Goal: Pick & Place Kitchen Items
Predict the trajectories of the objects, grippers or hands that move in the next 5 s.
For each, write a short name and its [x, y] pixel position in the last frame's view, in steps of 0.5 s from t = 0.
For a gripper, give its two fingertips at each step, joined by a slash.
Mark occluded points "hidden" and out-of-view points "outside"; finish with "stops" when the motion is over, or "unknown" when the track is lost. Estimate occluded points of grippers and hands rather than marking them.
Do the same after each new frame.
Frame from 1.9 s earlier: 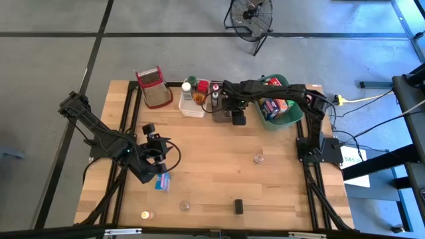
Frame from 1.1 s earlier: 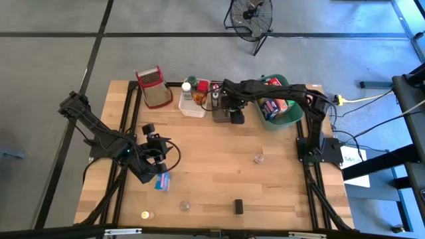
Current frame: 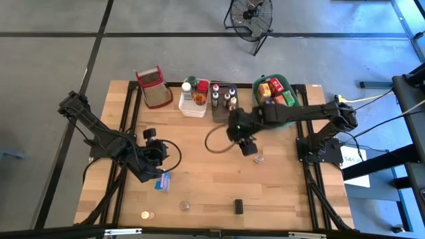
robot's right gripper: [235, 143]/[231, 131] [252, 160]/[250, 147] [263, 160]/[262, 148] [265, 160]/[264, 149] [266, 163]/[268, 152] [263, 167]/[264, 157] [257, 163]/[258, 153] stops

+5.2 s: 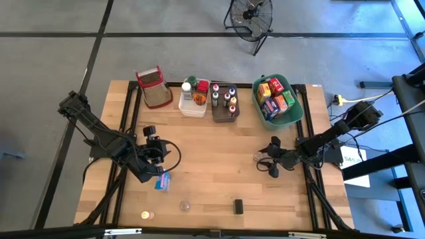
small clear jar: [258, 157] [258, 156] [257, 156] [257, 155] [253, 154] [245, 151] [238, 148] [233, 149] stops
robot's left gripper: [169, 144]/[171, 150] [170, 143]/[171, 150] [170, 143]/[171, 150] [170, 143]/[171, 150] [170, 141]/[172, 148] [177, 142]/[178, 149] [186, 145]/[186, 150] [211, 155]/[209, 159] [222, 155]/[220, 159] [223, 160]/[221, 165] [223, 161]/[220, 166]
robot's right gripper: [258, 161]/[259, 151] [255, 159]/[257, 149] [253, 159]/[255, 149] [253, 157]/[254, 150] [251, 167]/[250, 160] [246, 164]/[245, 156] [237, 155]/[234, 146] [232, 156]/[229, 148] stops

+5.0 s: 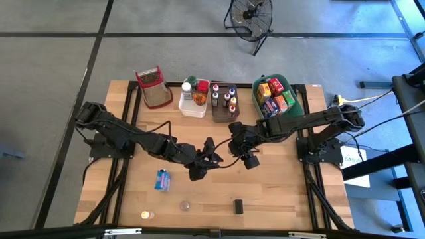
robot's left gripper: [223, 161]/[220, 166] [223, 162]/[219, 169] [224, 158]/[218, 168] [232, 150]/[227, 159] [238, 148]/[233, 156] [236, 147]/[230, 155] [237, 150]/[231, 158] [237, 152]/[231, 159] stops

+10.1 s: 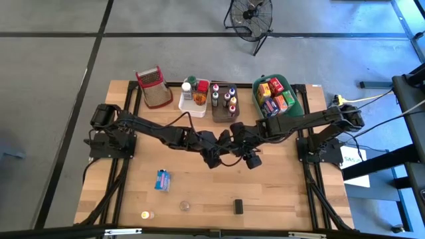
robot's left gripper: [237, 147]/[231, 151] [238, 150]/[232, 155] [239, 150]/[233, 154] [239, 150]/[234, 153] [238, 151]/[234, 154] [238, 151]/[234, 154] [238, 151]/[234, 154] [238, 154]/[233, 156] [239, 155]/[233, 158] [239, 156]/[233, 159] [240, 162]/[234, 166]

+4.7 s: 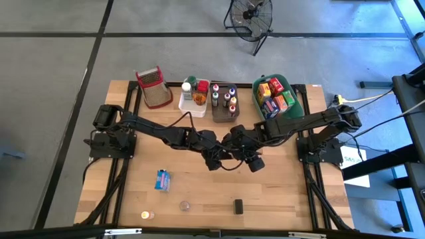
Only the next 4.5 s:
robot's left gripper: [239, 157]/[234, 161] [240, 163]/[234, 167] [238, 154]/[233, 157] [238, 148]/[232, 150] [237, 142]/[232, 144] stops

